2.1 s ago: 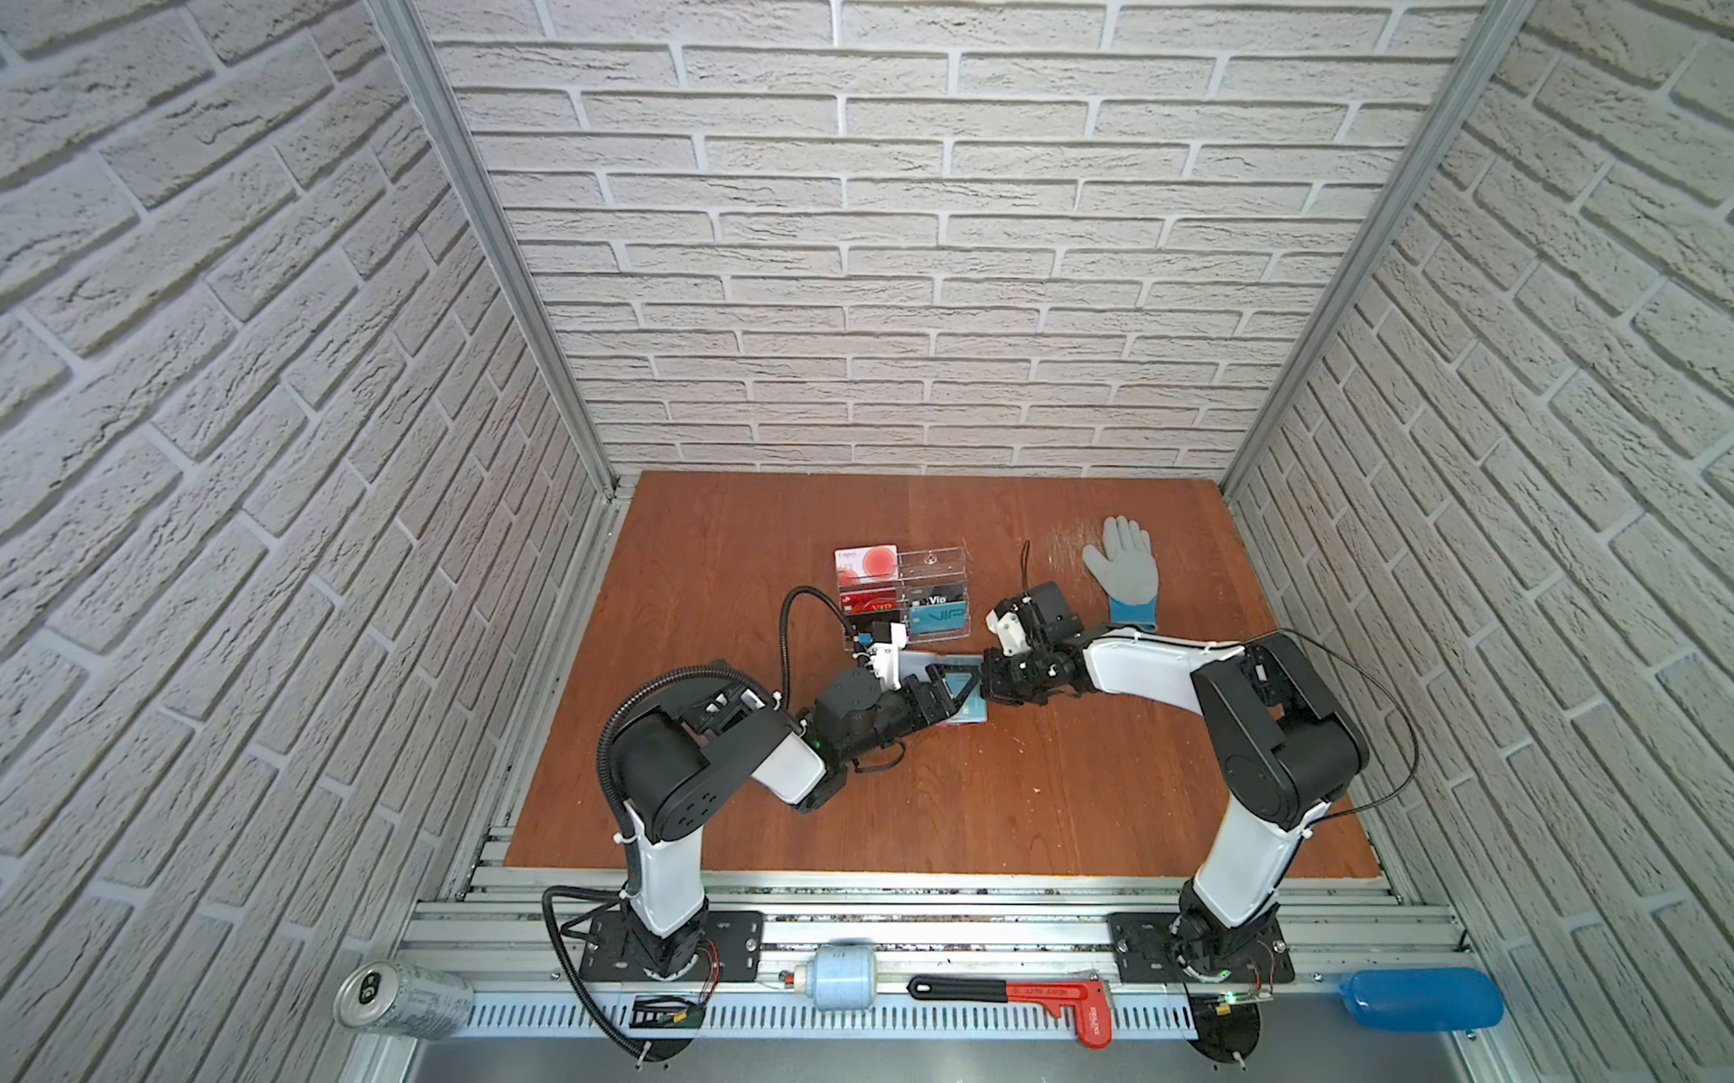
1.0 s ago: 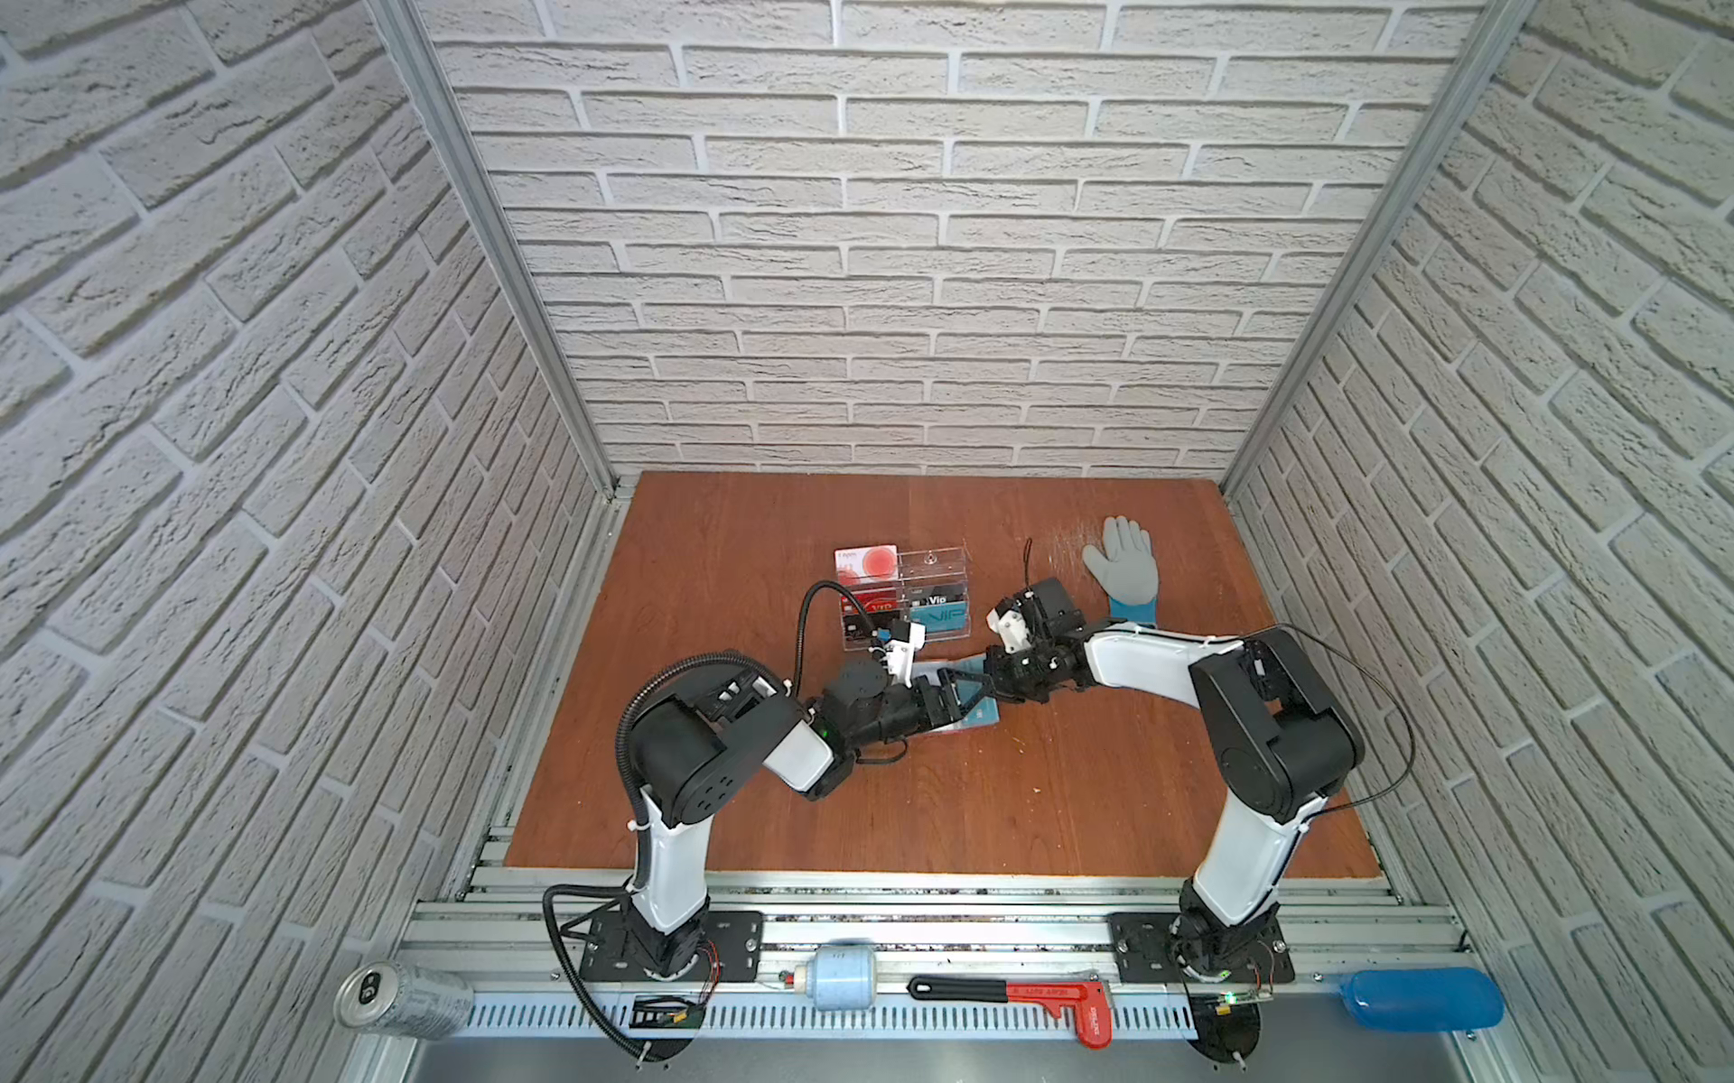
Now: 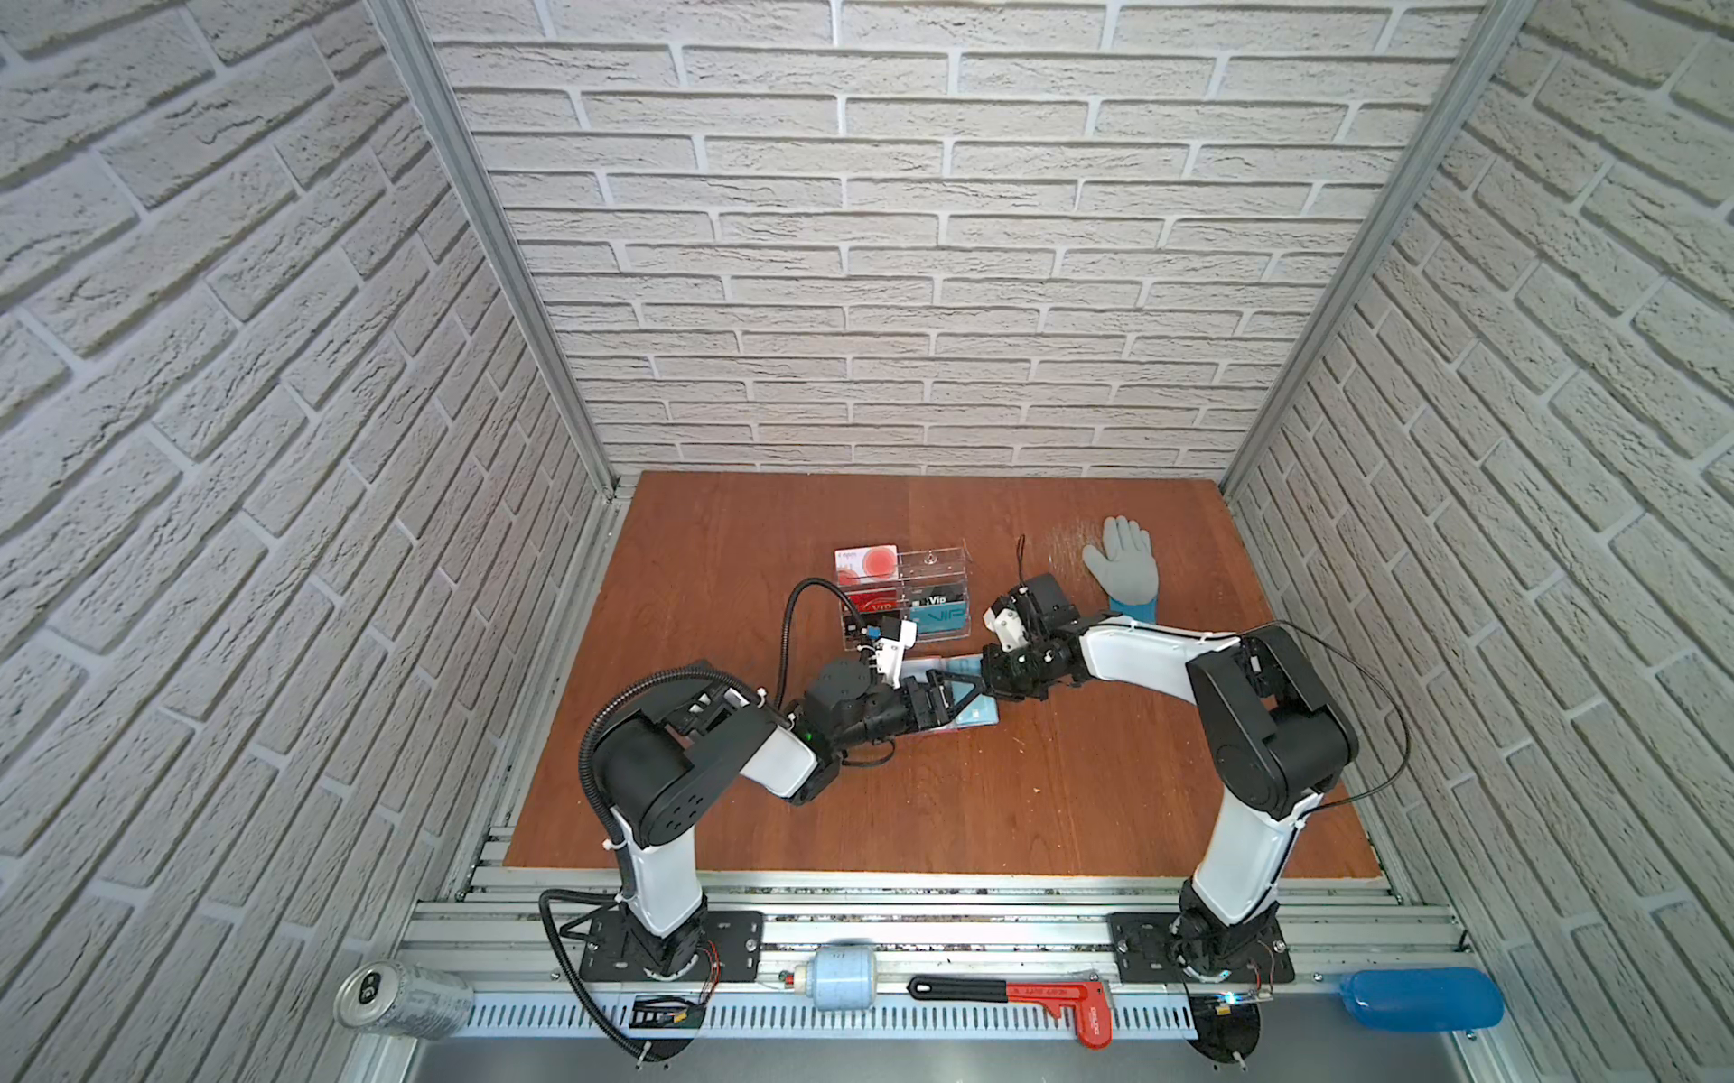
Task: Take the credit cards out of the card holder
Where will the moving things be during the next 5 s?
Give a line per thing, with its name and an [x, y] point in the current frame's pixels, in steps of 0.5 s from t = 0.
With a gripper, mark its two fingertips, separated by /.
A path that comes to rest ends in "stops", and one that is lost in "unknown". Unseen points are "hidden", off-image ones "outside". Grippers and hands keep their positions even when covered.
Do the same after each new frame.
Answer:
red card holder with blue cards: [948, 693] [947, 691] [946, 689] [946, 689] [944, 690] [938, 695] [926, 700] stops
left gripper: [981, 680]/[978, 690] [977, 680]/[976, 690] [974, 680]/[974, 690] [968, 681]/[968, 692] [958, 684]/[958, 695] [949, 690]/[949, 701] [938, 695]/[938, 705] [925, 699]/[925, 707] stops
right gripper: [981, 680]/[986, 690] [980, 680]/[985, 690] [979, 680]/[984, 690] [978, 680]/[984, 690] [975, 680]/[980, 690] [971, 680]/[976, 690] [963, 680]/[968, 690] [954, 681]/[959, 691] [952, 687]/[958, 697] stops

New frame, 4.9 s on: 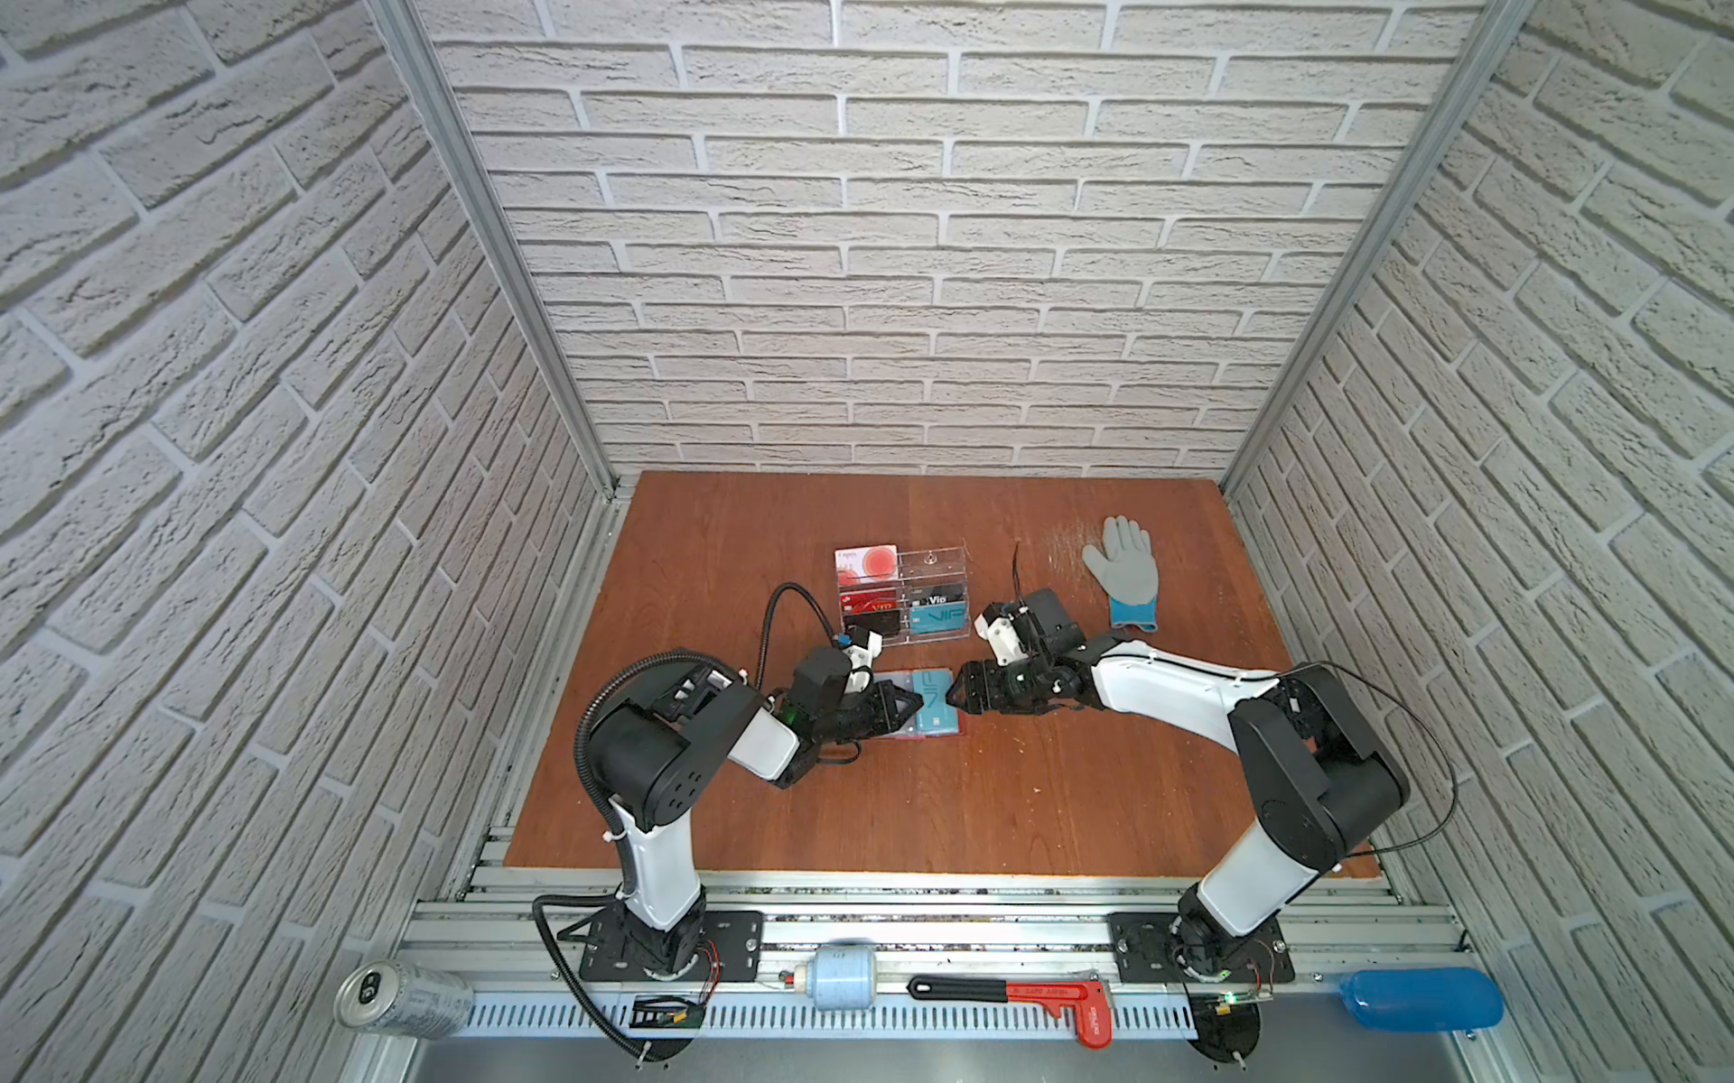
left gripper: [921, 696]/[921, 707] [921, 696]/[921, 704] [916, 696]/[916, 707] [916, 699]/[916, 707] [924, 688]/[921, 699] [936, 680]/[933, 691] [942, 674]/[937, 686] [944, 669]/[939, 683] [946, 667]/[940, 681] [950, 672]/[946, 685] [956, 677]/[954, 688]
right gripper: [946, 696]/[954, 704] [961, 696]/[967, 706] [989, 680]/[994, 693] [975, 690]/[981, 699] stops

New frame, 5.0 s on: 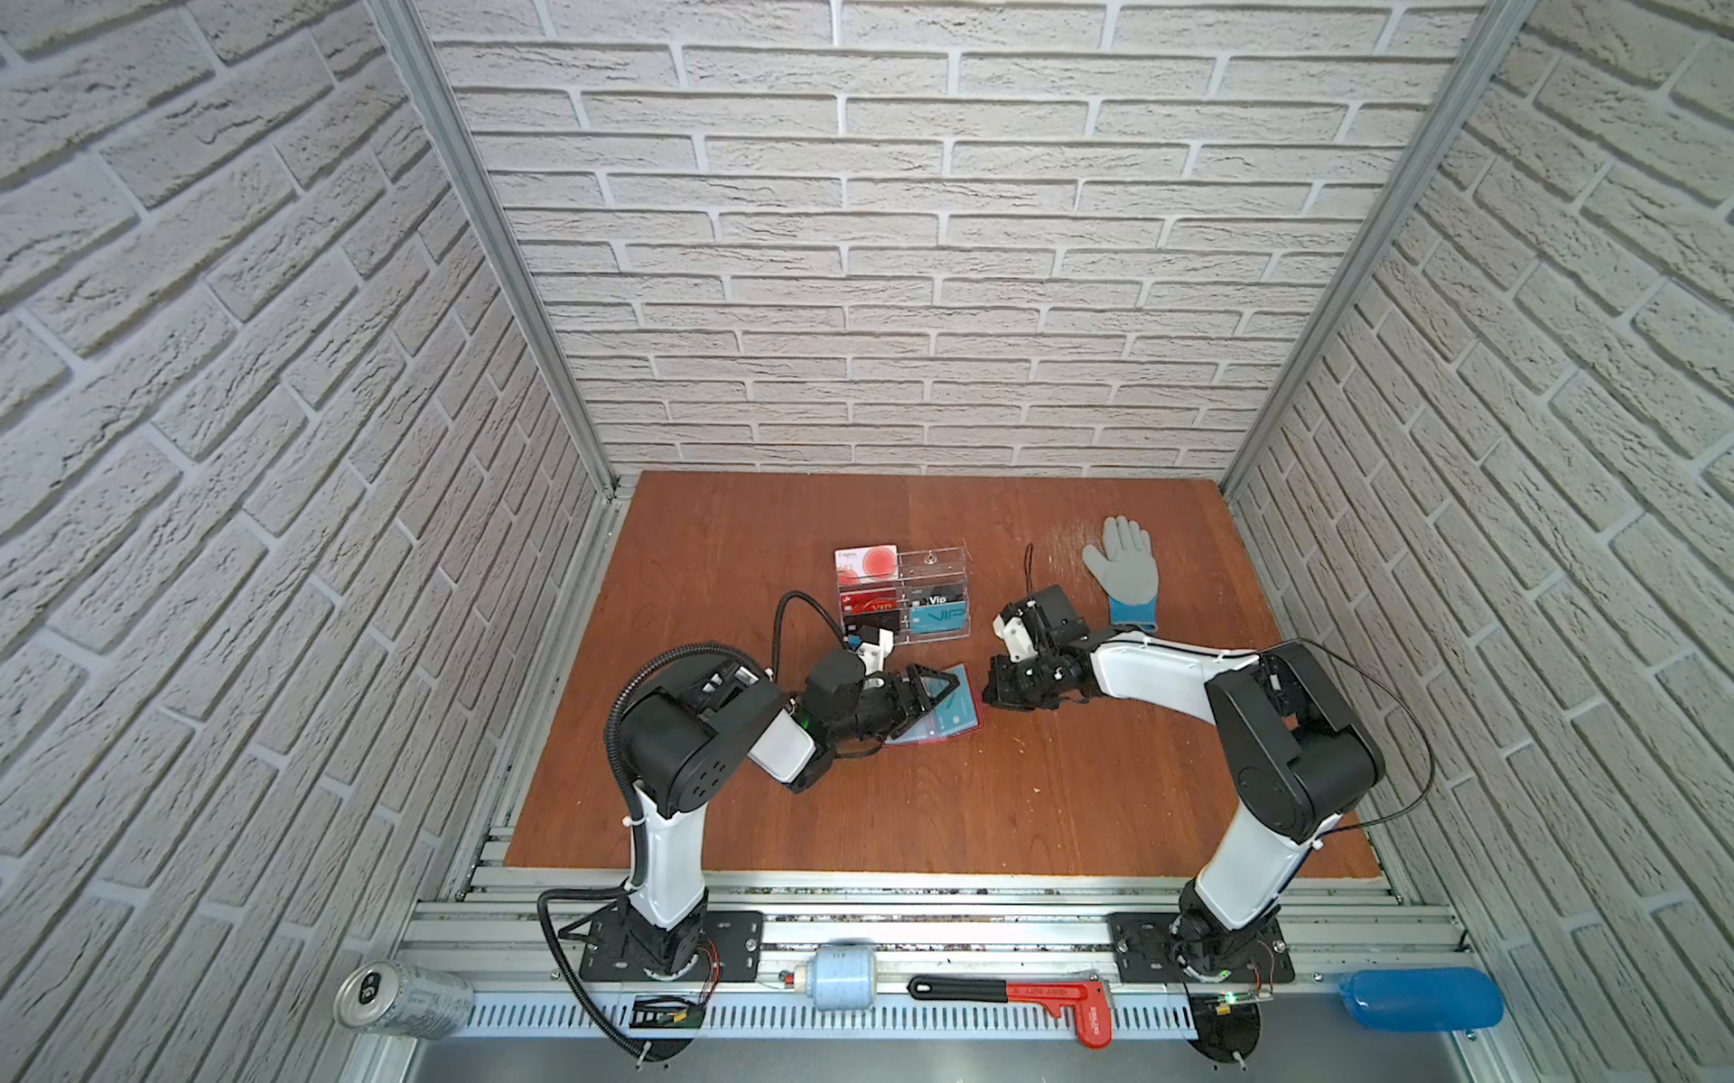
red card holder with blue cards: [929, 704] [932, 704] [918, 704] [911, 706] [906, 707] [907, 706] [910, 704] [907, 706] [897, 710] stops
left gripper: [956, 677]/[954, 688] [959, 674]/[956, 685] [956, 671]/[954, 682] [941, 673]/[938, 684] [936, 674]/[932, 685] [941, 675]/[935, 686] [944, 677]/[940, 688] [942, 676]/[940, 687] [941, 675]/[938, 686] [931, 674]/[927, 687] [907, 689]/[902, 705]

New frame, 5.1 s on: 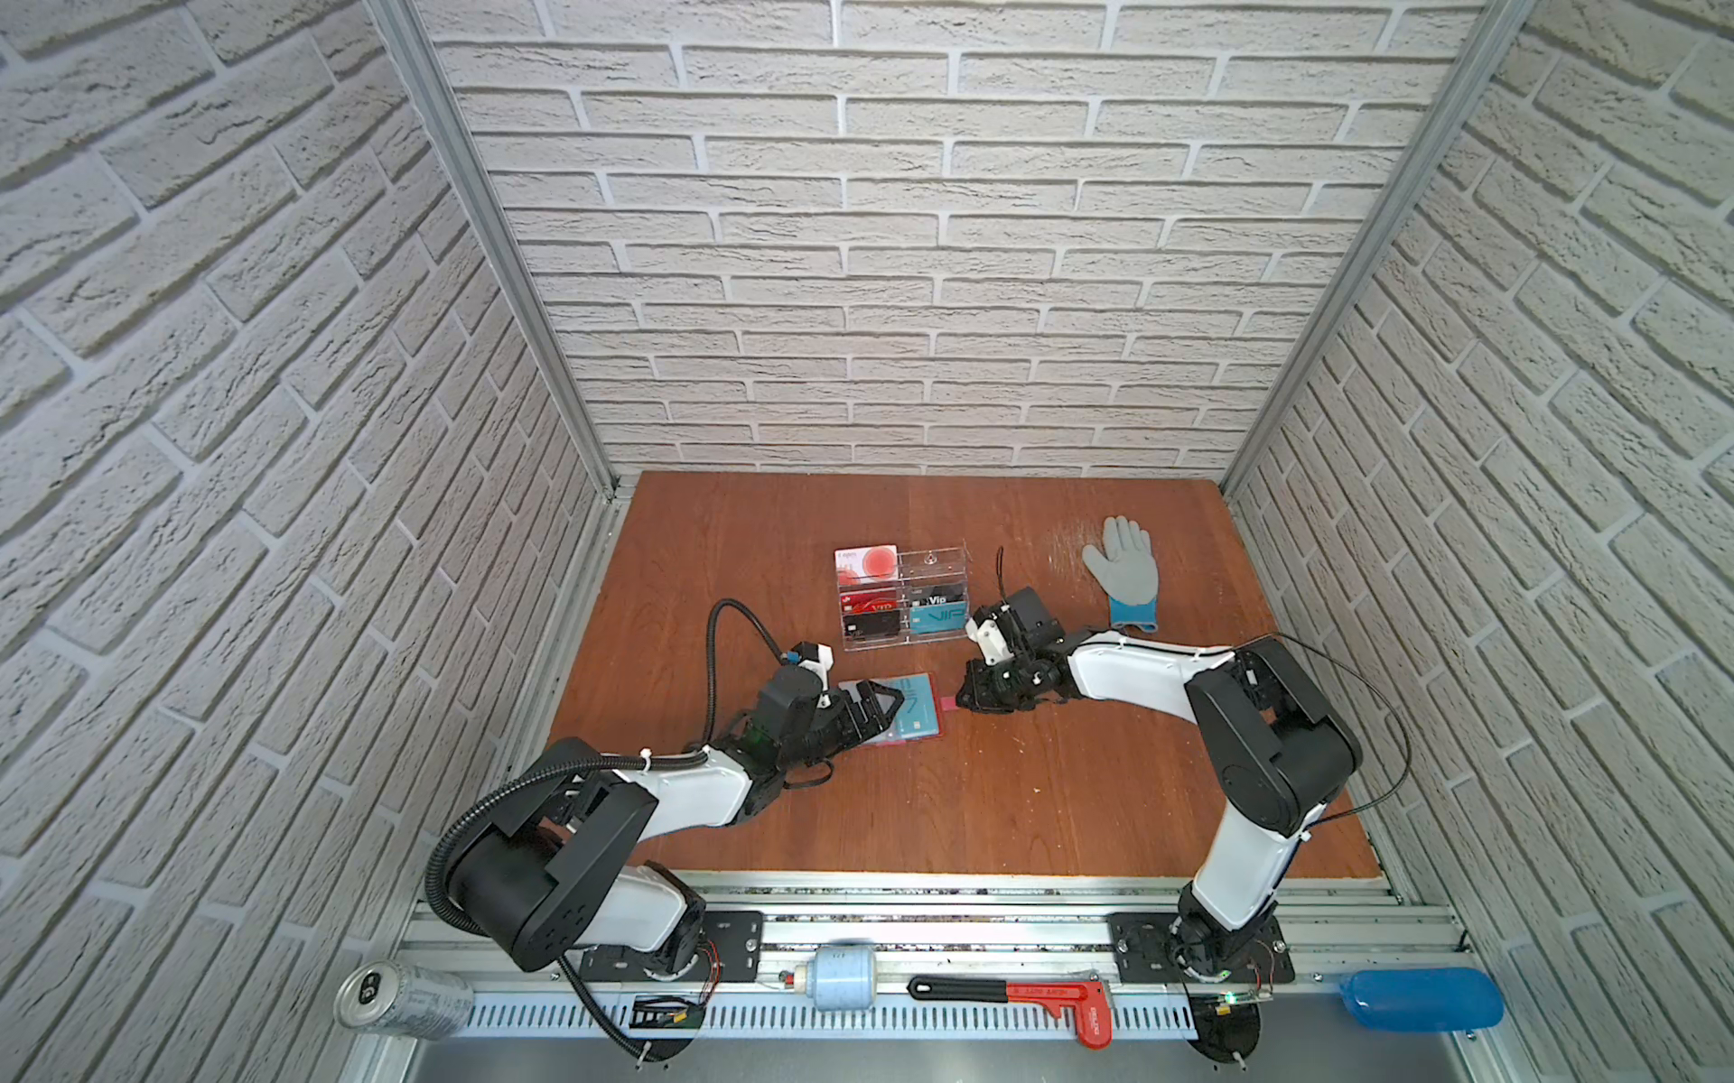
red card holder with blue cards: [891, 709] [891, 709] [893, 709] [895, 708] [897, 707] [892, 705] [881, 704] [868, 705] stops
left gripper: [902, 693]/[897, 709] [910, 688]/[902, 707] [900, 675]/[892, 695] [896, 663]/[888, 683] [891, 650]/[883, 671] [890, 663]/[882, 685] [892, 678]/[883, 699] [884, 678]/[873, 700] [868, 669]/[857, 695] [876, 682]/[865, 708] [884, 696]/[873, 720]
right gripper: [954, 696]/[962, 707] [956, 696]/[962, 707] [959, 693]/[965, 704] [957, 688]/[965, 700] [956, 682]/[965, 696] [938, 689]/[946, 701] [918, 682]/[926, 693] [910, 673]/[919, 683] [910, 681]/[918, 691] [888, 676]/[896, 686] [866, 672]/[874, 681]

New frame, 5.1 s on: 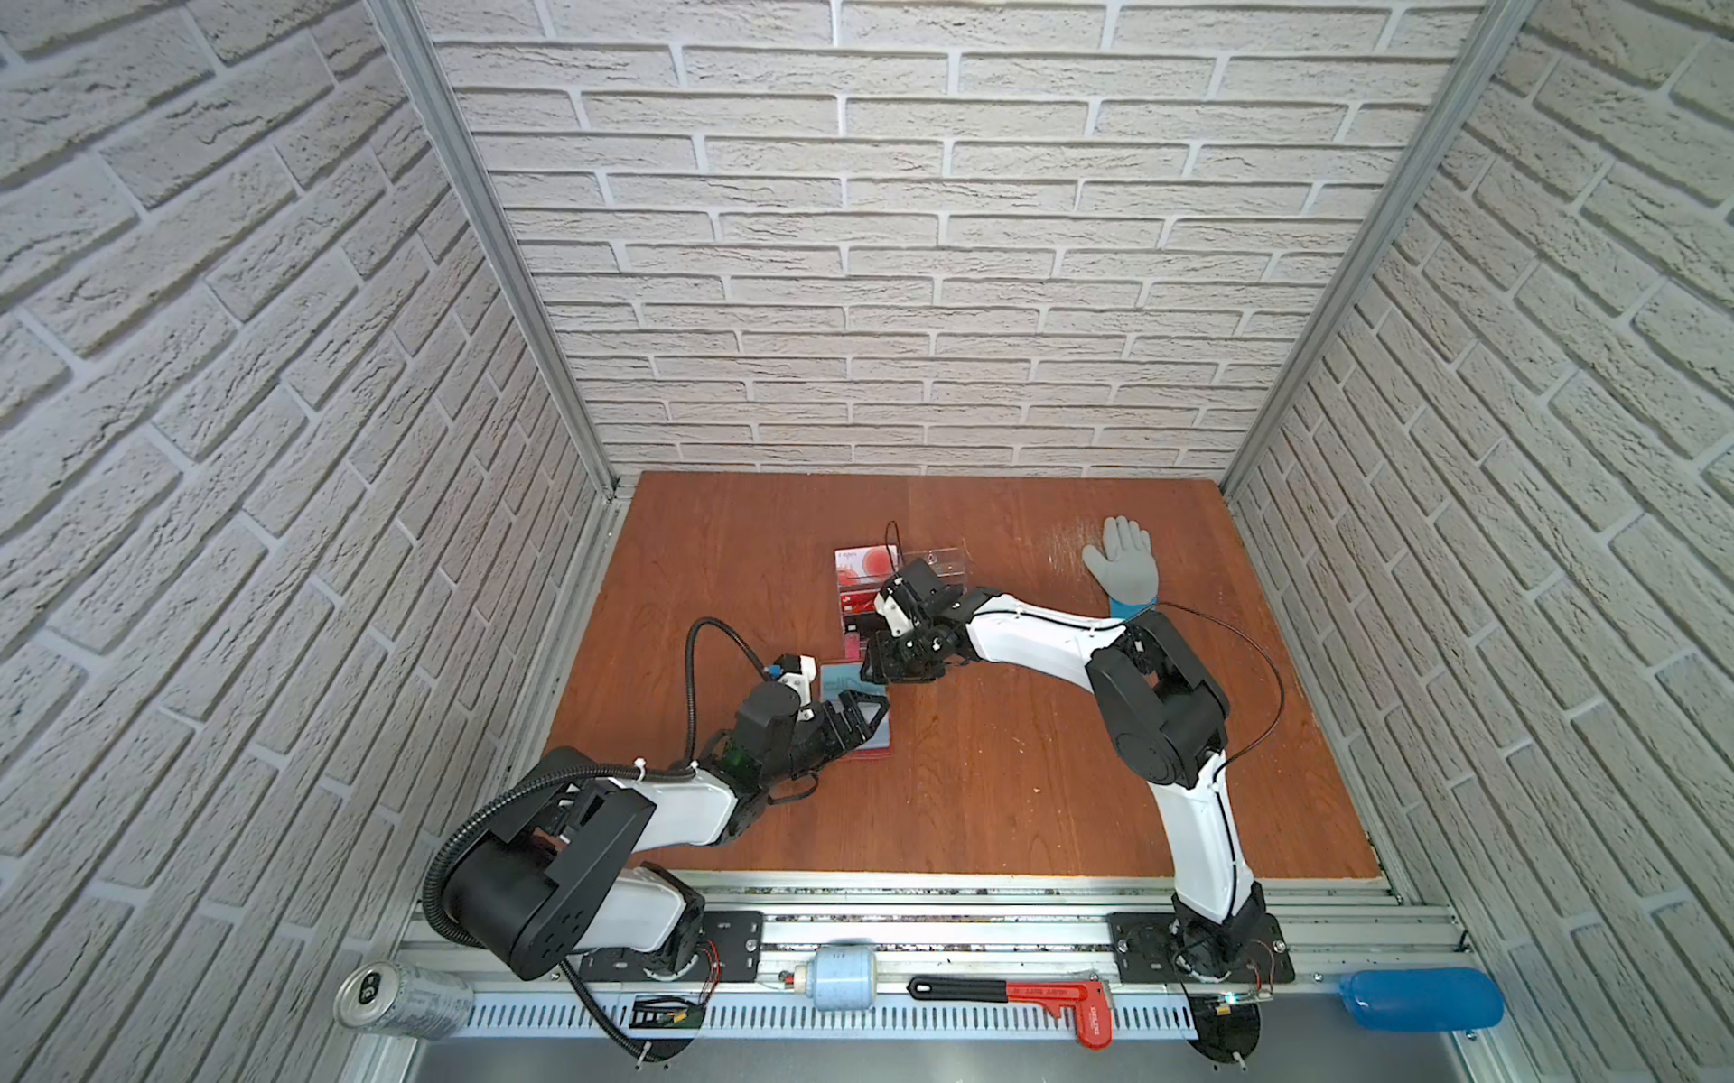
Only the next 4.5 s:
red card holder with blue cards: [856, 707] [856, 712] [853, 712] [855, 711] [860, 706] [863, 704] [860, 703] [864, 701] [897, 693] [897, 695]
left gripper: [886, 699]/[875, 723] [861, 675]/[847, 703] [856, 680]/[842, 704] [862, 696]/[846, 721] [885, 706]/[871, 733] [882, 693]/[865, 721] [844, 650]/[828, 679] [853, 650]/[837, 674] [859, 644]/[843, 671] [872, 651]/[855, 677]
right gripper: [862, 671]/[870, 680] [881, 694]/[887, 704] [878, 717]/[889, 728] [868, 708]/[878, 718] [874, 679]/[882, 688] [888, 682]/[896, 693] [875, 701]/[883, 714] [875, 699]/[883, 709] [902, 685]/[910, 699] [893, 674]/[904, 688]

